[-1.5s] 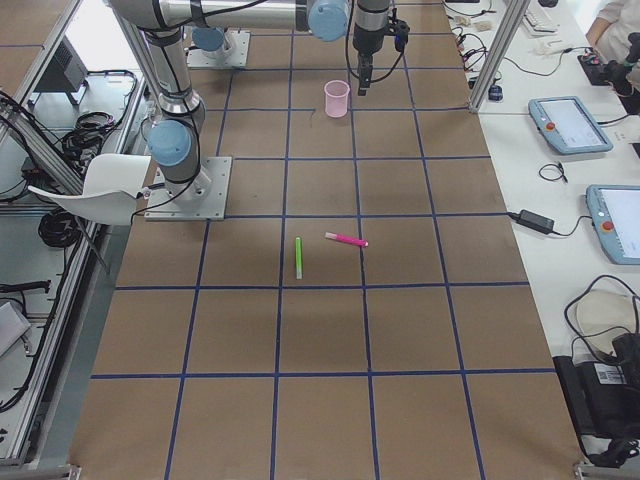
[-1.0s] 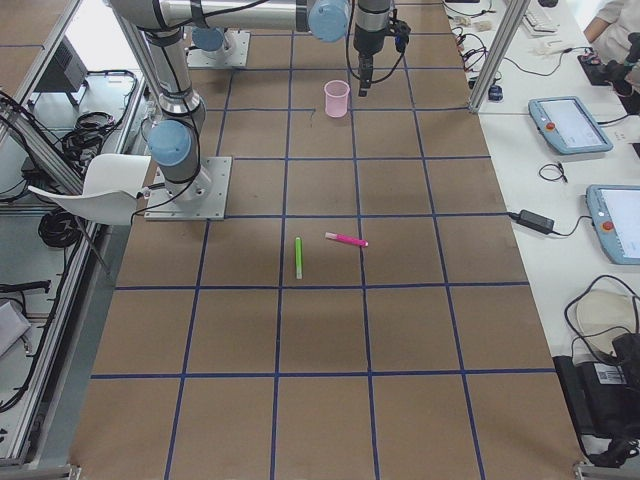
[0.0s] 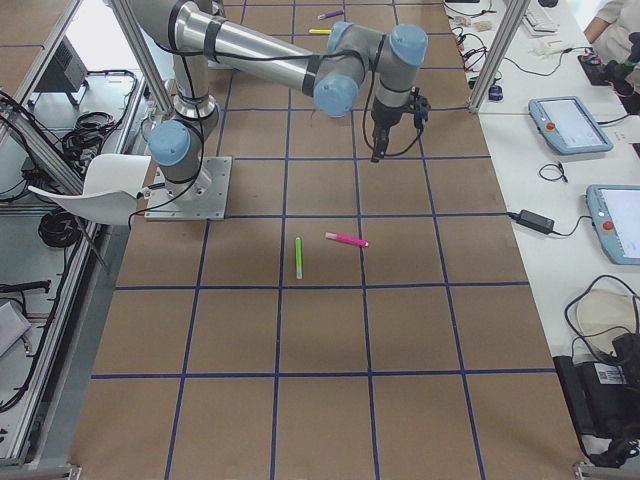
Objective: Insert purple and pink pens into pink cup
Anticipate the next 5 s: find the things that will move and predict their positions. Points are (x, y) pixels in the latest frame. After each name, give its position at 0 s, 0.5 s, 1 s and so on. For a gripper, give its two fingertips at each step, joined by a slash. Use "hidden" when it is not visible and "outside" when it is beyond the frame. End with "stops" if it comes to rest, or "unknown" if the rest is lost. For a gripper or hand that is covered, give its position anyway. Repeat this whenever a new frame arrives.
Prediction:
pink pen: (346, 239) (346, 239) (346, 239) (346, 239) (346, 239) (346, 240) (349, 198) (353, 144) (357, 89) (343, 80) (341, 72)
right gripper: (375, 162)/(378, 156) (367, 203)/(369, 196) (359, 244)/(361, 236) (357, 250)/(359, 242) (356, 248)/(358, 240) (357, 246)/(358, 241) (359, 203)/(360, 198) (361, 147)/(362, 142) (364, 90)/(364, 86) (349, 80)/(349, 76) (346, 71)/(345, 68)

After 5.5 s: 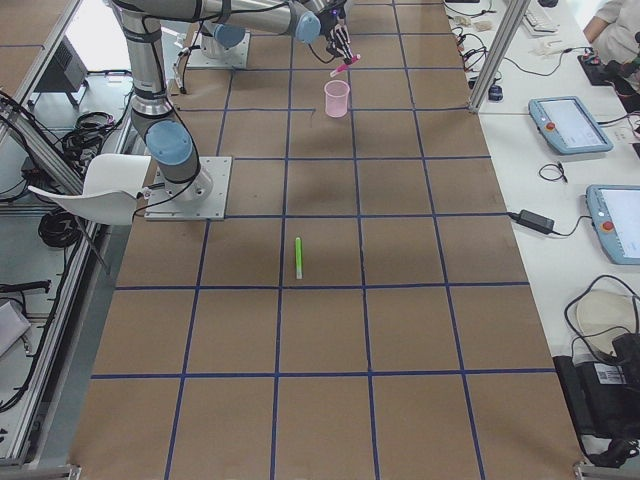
pink pen: (345, 66) (346, 71) (347, 77) (346, 81) (345, 86) (339, 96) stops
right gripper: (350, 63)/(349, 60) (352, 68)/(350, 65) (353, 73)/(351, 70) (352, 77)/(350, 74) (350, 81)/(349, 77) (346, 81)/(352, 71) (351, 78)/(354, 69) (359, 79)/(360, 72) (360, 85)/(360, 79) (353, 95)/(355, 88) (349, 97)/(351, 90)

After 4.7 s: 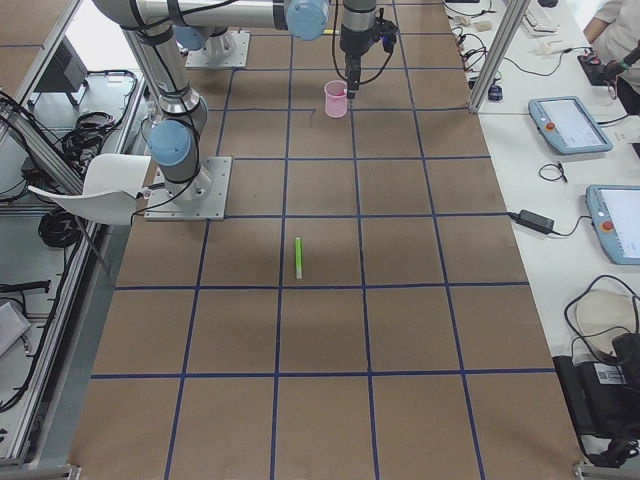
right gripper: (351, 99)/(353, 92) (348, 96)/(350, 89) (348, 97)/(350, 90) (348, 97)/(350, 90) (348, 96)/(350, 89) (348, 95)/(350, 88) (348, 93)/(350, 86) (347, 91)/(349, 84) (347, 88)/(349, 81) (348, 82)/(350, 75) (348, 79)/(350, 72)

